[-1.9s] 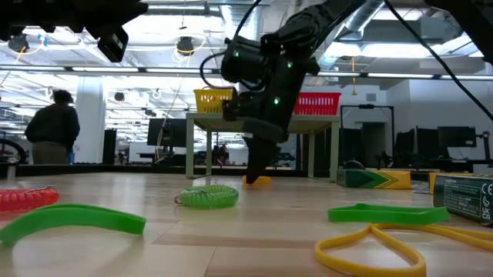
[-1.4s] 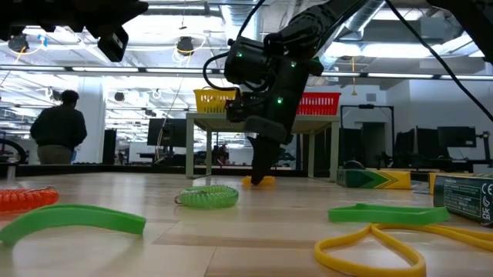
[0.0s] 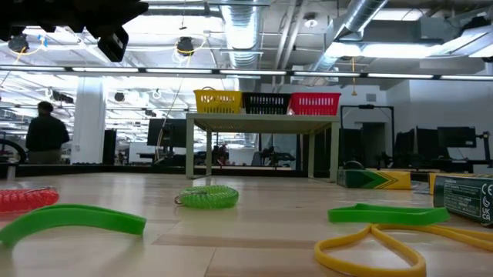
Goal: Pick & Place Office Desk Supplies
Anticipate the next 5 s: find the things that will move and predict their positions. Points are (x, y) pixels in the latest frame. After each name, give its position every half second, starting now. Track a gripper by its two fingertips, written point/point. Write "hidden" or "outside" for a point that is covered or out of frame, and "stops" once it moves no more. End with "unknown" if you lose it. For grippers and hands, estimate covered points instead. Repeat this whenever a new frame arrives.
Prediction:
robot's left gripper: (147, 4)/outside (147, 4)/outside (147, 4)/outside (147, 4)/outside (145, 2)/outside outside outside outside outside outside outside
robot's right gripper: outside (271, 44)/(271, 44) (274, 96)/(274, 96) (272, 95)/(273, 96) (272, 54)/(277, 57) outside outside outside stops

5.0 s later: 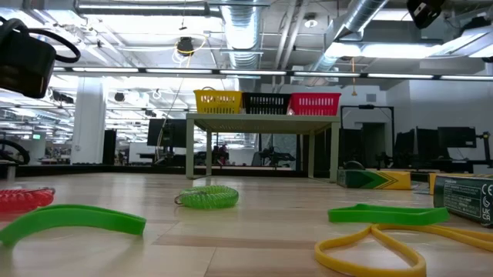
blue coil keychain: hidden hidden hidden (254, 27) (255, 39) (260, 70) (263, 97) hidden hidden hidden hidden
red coil keychain: (18, 200) (18, 200) (18, 200) (18, 200) (18, 200) (18, 200) (18, 200) (18, 200) (18, 200) (18, 200) (22, 190)
robot's left gripper: outside (12, 79)/(11, 76) (203, 32)/(204, 31) (250, 28)/(251, 26) (262, 18)/(262, 17) (257, 65)/(258, 65) (260, 94)/(264, 93) (246, 76)/(255, 72) (182, 29)/(161, 2) (38, 152)/outside (24, 206)/outside
robot's right gripper: outside outside (357, 12)/(354, 17) (328, 23)/(327, 31) (329, 20)/(328, 28) (328, 22)/(328, 30) (329, 22)/(328, 30) stops

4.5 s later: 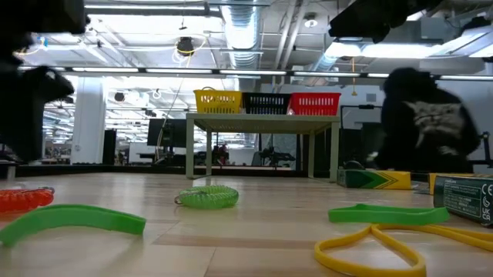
red coil keychain: (18, 200) (22, 190) (38, 197) hidden hidden hidden hidden hidden hidden hidden (263, 79)
robot's left gripper: (38, 152)/outside (24, 206)/outside (2, 208)/outside (71, 133)/(68, 131) outside outside outside outside outside (256, 17)/(256, 15) (260, 72)/(261, 71)

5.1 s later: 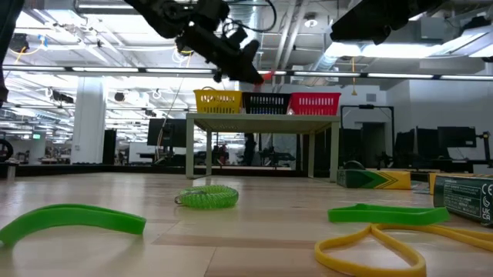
green coil keychain: (208, 197) (208, 197) (208, 197) (208, 197) (208, 197) (208, 197) (208, 197) (208, 197) (211, 194) (216, 190) (220, 192)
robot's left gripper: (261, 80)/(262, 80) (262, 92)/(264, 92) (262, 93)/(266, 92) (263, 78)/(272, 74) (254, 15)/(252, 0) (210, 8)/outside outside (209, 91)/(195, 73) (220, 188)/(212, 189) (206, 210)/(205, 212) (213, 207)/(213, 207)
robot's right gripper: (332, 30)/(331, 37) (333, 32)/(332, 39) (333, 33)/(332, 40) (333, 33)/(332, 40) (333, 33)/(332, 40) (332, 33)/(331, 41) (333, 35)/(332, 42) (334, 37)/(333, 44) (336, 42)/(335, 48) stops

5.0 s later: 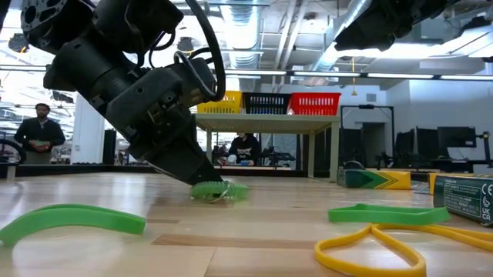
green coil keychain: (220, 192) (238, 94) hidden hidden hidden hidden (245, 38) hidden hidden hidden hidden
robot's left gripper: (213, 207)/(213, 207) (239, 95)/(239, 94) (238, 9)/(237, 7) outside outside outside (255, 50)/(255, 49) (262, 83)/(263, 83) (258, 92)/(261, 92) (260, 38)/(262, 32) outside

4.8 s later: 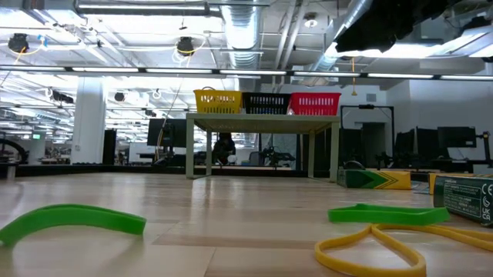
green rubber band: (71, 221) (71, 221) (75, 217) (94, 204) (91, 215) (78, 208) hidden hidden hidden hidden hidden
robot's left gripper: outside outside (91, 102)/(12, 51) (81, 212)/outside (58, 224)/(52, 225) (109, 83)/(109, 82) outside outside (226, 42)/(226, 42) (223, 82)/(225, 82) (220, 73)/(227, 71)

